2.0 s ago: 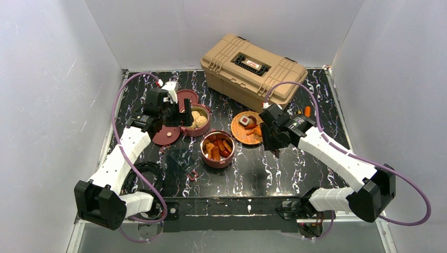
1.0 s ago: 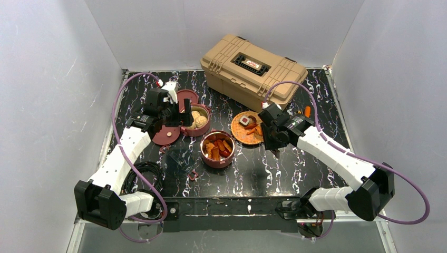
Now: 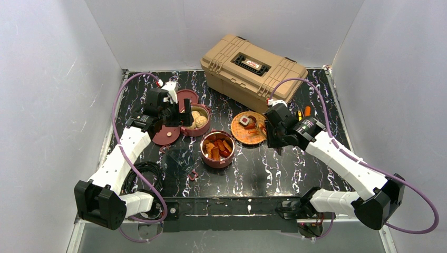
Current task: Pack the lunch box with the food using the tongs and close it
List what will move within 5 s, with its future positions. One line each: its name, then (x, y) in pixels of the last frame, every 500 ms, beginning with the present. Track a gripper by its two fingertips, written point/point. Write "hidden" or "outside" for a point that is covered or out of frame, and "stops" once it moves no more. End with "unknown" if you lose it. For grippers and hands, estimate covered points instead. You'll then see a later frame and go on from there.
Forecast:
metal tongs: (269, 140) (266, 138) (253, 137) (240, 144) (233, 148) (233, 150) (235, 149) (242, 138) (258, 134) (265, 137) (263, 136)
orange shrimp piece: (255, 130) (254, 125) (230, 125) (216, 134) (211, 137) (212, 139) stops
robot's right gripper: (269, 142)/(276, 141) (267, 142)/(274, 140) (258, 138)/(264, 136) (238, 152)/(243, 148) (236, 152)/(242, 149) (237, 154)/(241, 151) (237, 154)/(243, 149) (240, 147)/(247, 143) (256, 137)/(264, 135) (264, 143)/(272, 143) (260, 141)/(268, 142)

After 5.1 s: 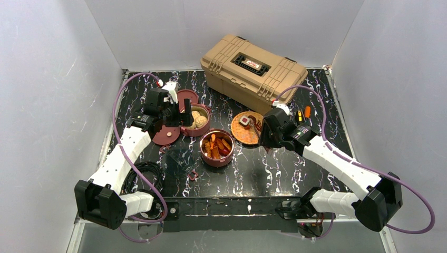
metal tongs: (263, 136) (262, 136) (262, 137) (261, 139) (263, 138) (264, 138) (262, 137) (261, 136) (248, 142) (243, 146) (243, 148)
reddish-brown meat slice: (260, 126) (260, 126) (260, 126) (259, 126) (258, 126) (257, 126) (252, 123) (247, 120) (228, 128) (221, 136) (222, 141)
robot's right gripper: (259, 140)/(267, 141) (260, 140)/(269, 141) (262, 142)/(269, 143) (258, 144)/(265, 145) (264, 144)/(273, 145) (262, 144)/(270, 144) (264, 143)/(270, 143) (266, 140)/(271, 139) (248, 147)/(253, 146) (245, 154)/(249, 152) (247, 153)/(251, 152)

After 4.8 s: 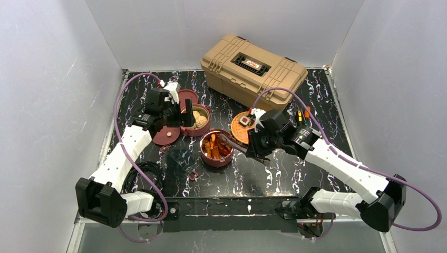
metal tongs: (243, 148) (243, 147) (242, 145) (246, 138) (260, 135) stops
robot's right gripper: (247, 154)/(251, 152) (246, 153)/(251, 151) (245, 152)/(251, 149) (245, 145)/(251, 142) (260, 137)/(267, 136) (259, 143)/(266, 143) (257, 142)/(263, 142) (255, 142)/(262, 142) (254, 141)/(261, 141) (256, 140)/(264, 140) (257, 139)/(265, 139)

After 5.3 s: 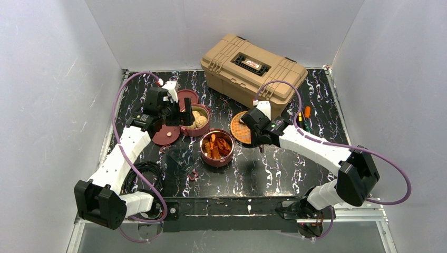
metal tongs: (257, 135) (260, 134) (256, 137) (240, 146) (231, 156) (231, 157) (231, 156) (234, 150) (253, 133) (255, 132) (250, 131)
dark curved octopus piece: hidden hidden hidden (218, 132) (212, 144) (212, 144) (211, 145) stops
robot's right gripper: (256, 138)/(263, 138) (260, 137)/(265, 137) (266, 139)/(271, 139) (244, 153)/(248, 150) (234, 162)/(238, 158) (234, 161)/(238, 158) (232, 163)/(238, 159) (234, 157)/(240, 154) (253, 137)/(261, 136) (253, 135)/(263, 135) (248, 134)/(258, 134)

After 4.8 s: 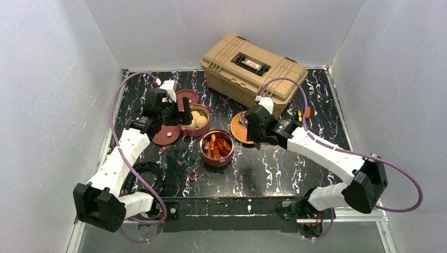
metal tongs: (251, 131) (250, 131) (249, 131) (250, 133) (251, 131) (240, 146) (235, 156) (235, 156) (235, 157) (235, 155) (239, 146)
white sushi roll with red centre: (244, 120) (244, 120) (244, 120) hidden hidden hidden (218, 143) (220, 143) (221, 143) (219, 149) (221, 155)
robot's right gripper: (249, 135)/(259, 135) (247, 135)/(258, 135) (246, 135)/(257, 135) (248, 137)/(256, 136) (250, 136)/(258, 135) (242, 143)/(250, 139) (239, 162)/(246, 157) (239, 162)/(246, 157) (239, 161)/(247, 156) (237, 160)/(246, 154) (239, 149)/(247, 145)

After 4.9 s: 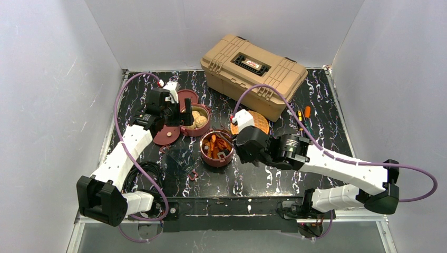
metal tongs: (235, 146) (266, 147) (279, 150) stops
robot's left gripper: (174, 120)/(193, 119) (174, 120)/(194, 119) (175, 120)/(194, 119) (175, 120)/(194, 119) (176, 120)/(195, 119) (176, 121)/(195, 120) (176, 121)/(195, 120) (176, 117)/(195, 116) (164, 137)/(183, 132) (151, 147)/(161, 140) (153, 145)/(157, 142)
robot's right gripper: (237, 151)/(245, 147) (267, 147)/(276, 147) (280, 153)/(289, 154) (280, 158)/(288, 159) (280, 154)/(288, 156) (277, 149)/(289, 152) (277, 148)/(295, 153) (274, 137)/(293, 140) (255, 131)/(270, 130) (255, 132)/(268, 130) (258, 132)/(272, 128)

